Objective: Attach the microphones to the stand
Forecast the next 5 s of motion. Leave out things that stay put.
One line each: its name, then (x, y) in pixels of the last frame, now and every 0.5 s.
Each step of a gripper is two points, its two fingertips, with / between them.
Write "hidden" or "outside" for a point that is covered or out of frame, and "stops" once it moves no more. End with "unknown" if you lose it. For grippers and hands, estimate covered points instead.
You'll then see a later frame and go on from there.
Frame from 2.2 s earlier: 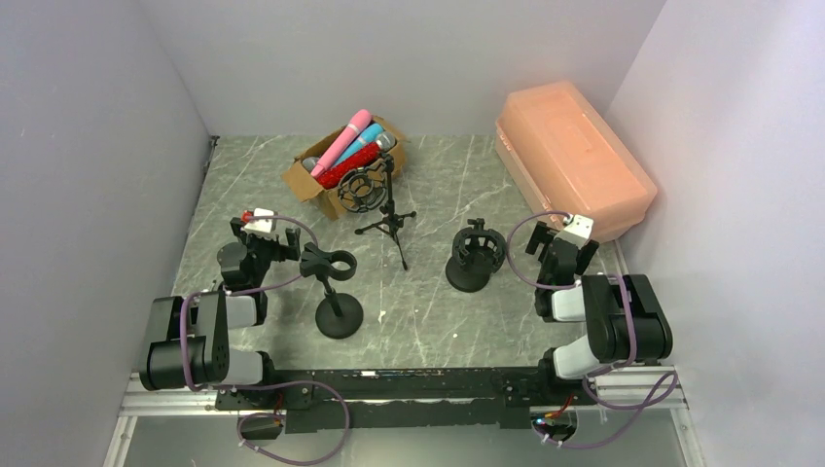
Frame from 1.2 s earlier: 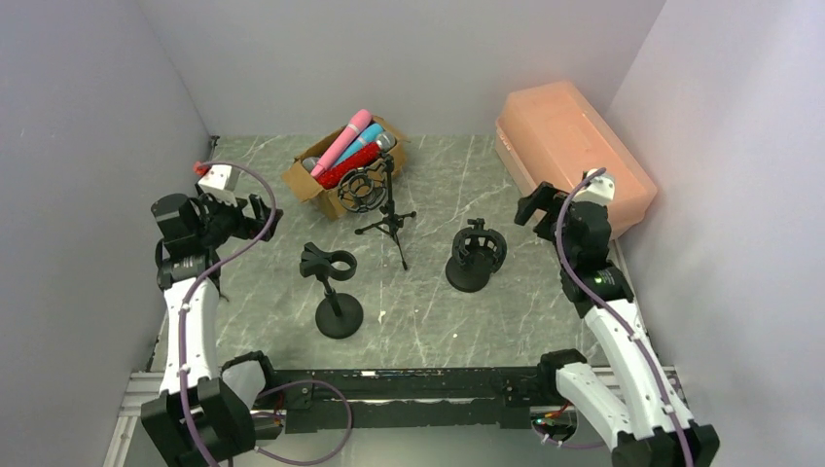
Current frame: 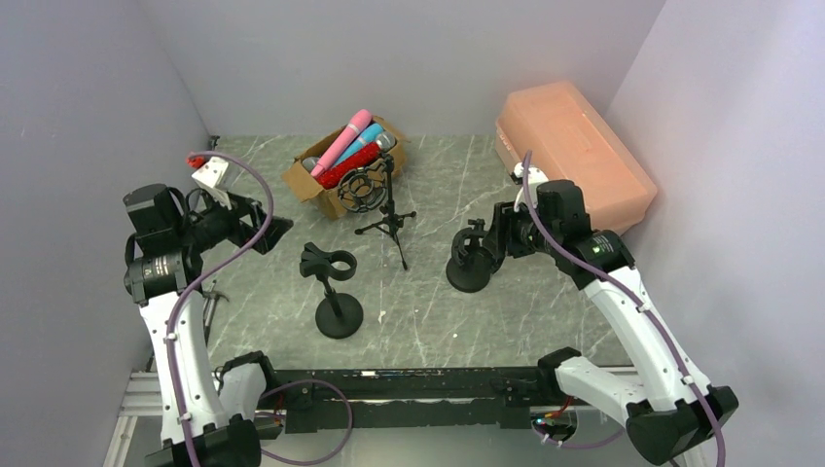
round-base stand with shock mount: (474, 257) (467, 241) (477, 194) (486, 174) (487, 173) (487, 173) (487, 173) (487, 173) hidden (487, 173) (487, 173)
round-base stand with ring clip: (333, 292) (333, 292) (333, 292) (333, 292) (333, 292) (332, 290) (308, 267) (256, 213) (253, 199) (246, 200) (245, 199)
robot's left gripper: (261, 203)/(292, 220) (283, 213)/(310, 234) (282, 214)/(310, 237) (285, 214)/(311, 243) (312, 226)/(321, 270) (335, 245)/(334, 283) (320, 238)/(322, 263) (253, 181)/(264, 201) (225, 152)/(250, 182) (212, 132)/(246, 161) (212, 131)/(250, 156)
robot's right gripper: (484, 242)/(502, 238) (484, 224)/(493, 222) (503, 169)/(512, 170) (493, 156)/(514, 157) (477, 140)/(516, 137) (473, 151)/(514, 144) (468, 161)/(507, 153) (454, 169)/(492, 159) (403, 200)/(437, 182) (396, 212)/(427, 195) (385, 202)/(406, 191)

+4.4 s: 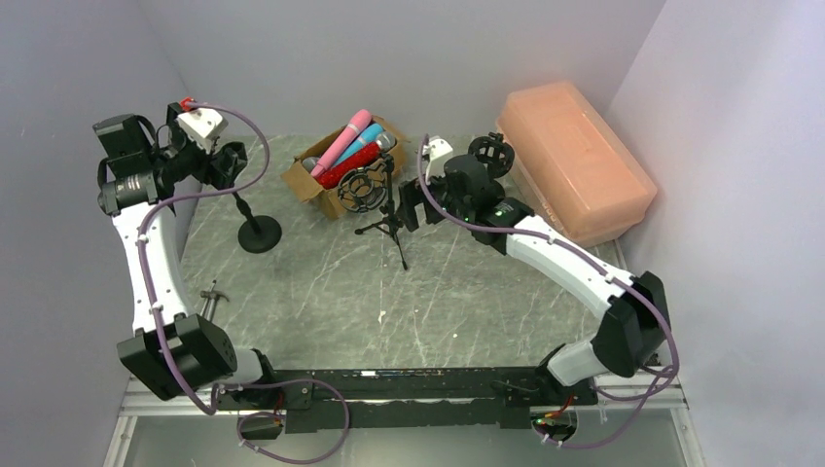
cardboard box: (348, 169) (348, 169) (348, 169) (348, 169) (348, 169) (348, 169) (351, 170) (356, 172) (358, 175) (351, 192) (343, 213)
tripod microphone stand: (382, 209) (378, 212) (394, 201) (437, 206) (497, 218) (498, 224) stops
pink microphone: (342, 142) (342, 142) (342, 142) (342, 142) (342, 142) (342, 142) (343, 143) (344, 144) (344, 149) (342, 168) (339, 190)
red glitter microphone: (356, 160) (356, 160) (356, 160) (356, 160) (356, 160) (356, 160) (359, 161) (362, 162) (364, 165) (361, 185) (357, 208)
blue microphone: (352, 150) (352, 150) (352, 150) (352, 150) (352, 150) (352, 150) (354, 151) (355, 153) (356, 157) (353, 176) (350, 196)
robot's left gripper: (212, 132)/(246, 161) (211, 131)/(248, 155) (256, 162)/(288, 190) (314, 191)/(338, 216) (323, 186)/(348, 208) (333, 188)/(348, 202) (339, 191)/(339, 191) (341, 191)/(348, 197) (346, 193)/(346, 193) (345, 229)/(353, 233) (311, 204)/(336, 217)
robot's right gripper: (398, 212)/(429, 195) (384, 203)/(407, 191) (397, 191)/(400, 189) (447, 194)/(451, 193) (511, 209)/(514, 209) (506, 215)/(537, 219) (502, 224)/(542, 230) (507, 212)/(548, 216) (456, 185)/(499, 179) (363, 240)/(404, 221) (360, 249)/(402, 237)

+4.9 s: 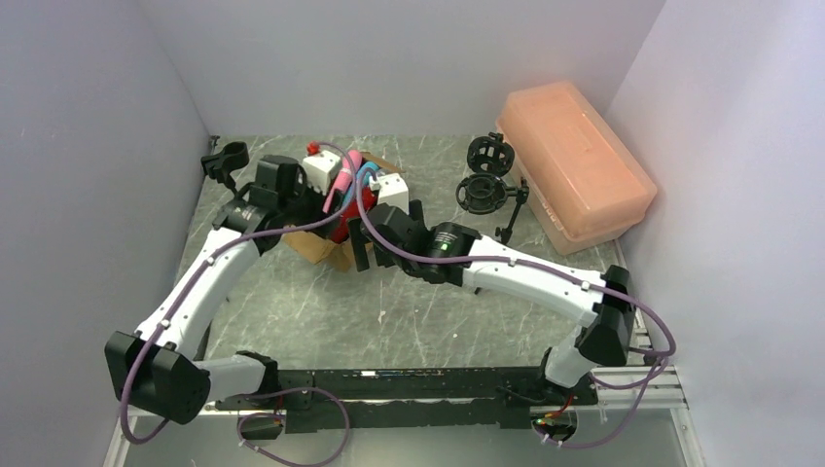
cardboard box: (343, 213) (342, 213) (338, 226) (333, 239) (329, 251) (324, 262) (318, 279) (314, 280) (310, 279) (301, 279) (294, 278)
pink microphone: (339, 190) (338, 191) (331, 208) (324, 224) (318, 235) (312, 246) (306, 261) (305, 260) (308, 257) (330, 255) (367, 290)
red glitter microphone: (357, 208) (357, 208) (352, 220) (348, 233) (344, 245) (341, 258) (335, 273) (330, 273) (327, 272) (318, 270) (308, 267)
blue microphone: (351, 196) (349, 197) (343, 212) (337, 225) (331, 238) (326, 250) (320, 265) (313, 266) (305, 267) (297, 267) (289, 267)
black microphone with silver head: hidden (325, 194) (320, 213) (315, 229) (308, 241) (302, 254) (296, 266) (291, 267) (287, 268) (279, 269) (271, 271)
robot's left gripper: (314, 207)/(339, 222) (304, 195)/(318, 203) (308, 209)/(308, 209) (299, 258)/(307, 262) (297, 242)/(312, 247) (297, 249)/(297, 249) (281, 266)/(281, 266) (279, 269)/(279, 269) (275, 270)/(275, 270) (259, 272)/(259, 272) (257, 276)/(257, 276)
robot's right gripper: (360, 249)/(402, 237) (360, 255)/(400, 246) (368, 253)/(408, 246) (361, 250)/(400, 243) (357, 246)/(386, 240) (338, 233)/(365, 228) (300, 248)/(323, 244) (285, 255)/(306, 252) (285, 258)/(299, 257) (321, 230)/(334, 229) (356, 284)/(369, 283)

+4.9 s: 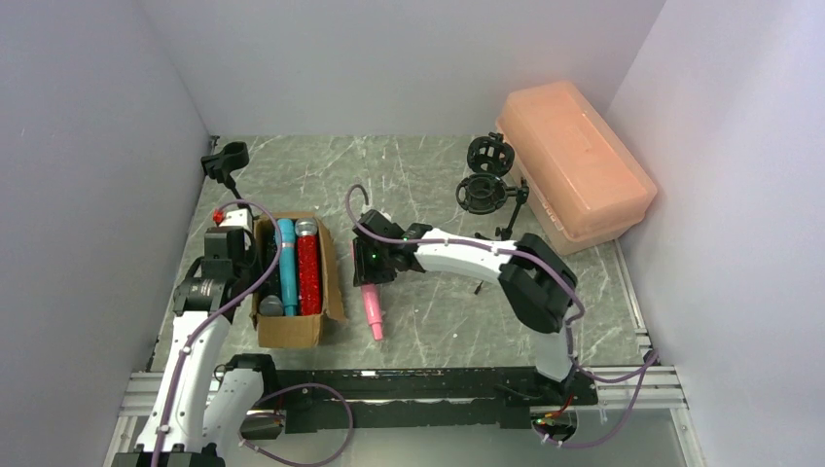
pink microphone: (369, 290) (351, 290) (345, 290) (343, 290) (343, 290) (342, 290) (342, 291) (341, 292) stops
red glitter microphone: (308, 267) (311, 265) (312, 264) (313, 264) (313, 264) (320, 246) (367, 267) (364, 281) (355, 283) stops
robot's right gripper: (356, 283)/(368, 282) (341, 273)/(365, 274) (331, 235)/(355, 237) (300, 266)/(327, 262) (300, 273)/(323, 269) (304, 259)/(320, 257) (366, 264)/(381, 264) (358, 285)/(377, 286) (341, 259)/(365, 261) (280, 261)/(304, 259) (289, 277)/(303, 275)

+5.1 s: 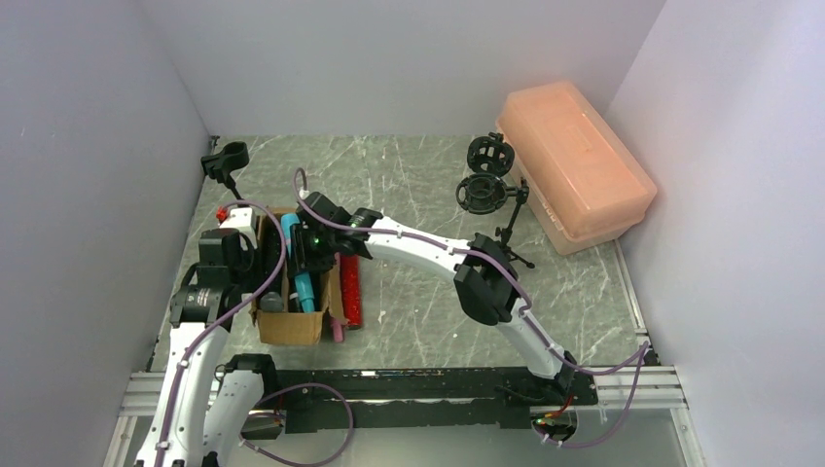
blue microphone: (299, 263) (328, 250) (360, 277) (373, 290) stops
black microphone with silver head: (273, 268) (277, 270) (277, 270) (277, 270) (277, 270) (277, 270) (278, 270) (284, 268) (323, 258) (387, 277) (389, 285)
robot's right gripper: (290, 275)/(302, 274) (323, 249)/(336, 248) (374, 290)/(386, 290) (357, 288)/(381, 286) (305, 238)/(330, 236) (279, 278)/(301, 278) (265, 284)/(287, 286) (269, 283)/(285, 284) (295, 266)/(310, 265) (382, 287)/(397, 287) (382, 296)/(399, 294)

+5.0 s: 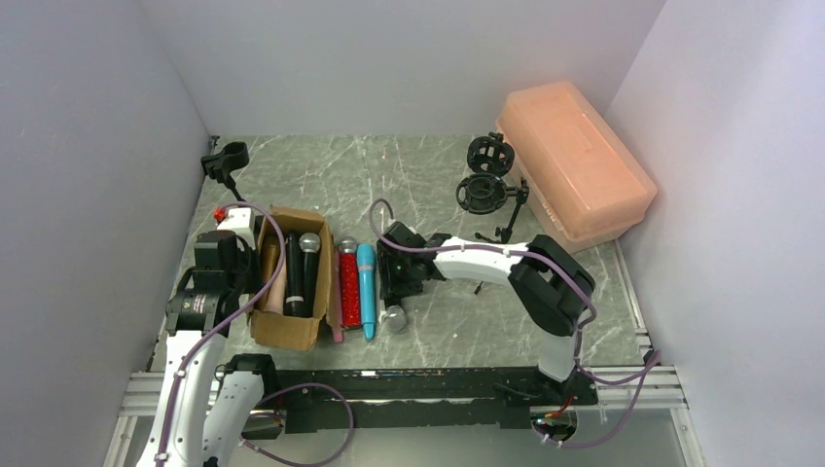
black microphone with white band: (294, 276) (294, 276) (294, 276) (293, 277) (293, 277) (295, 276) (320, 252) (360, 253) (407, 282) (405, 280) (398, 281)
robot's right gripper: (382, 296)/(399, 294) (363, 277)/(396, 273) (333, 236)/(367, 232) (296, 273)/(316, 268) (287, 281)/(307, 277) (276, 280)/(291, 278) (288, 263)/(301, 262) (354, 243)/(366, 242) (395, 278)/(407, 276) stops

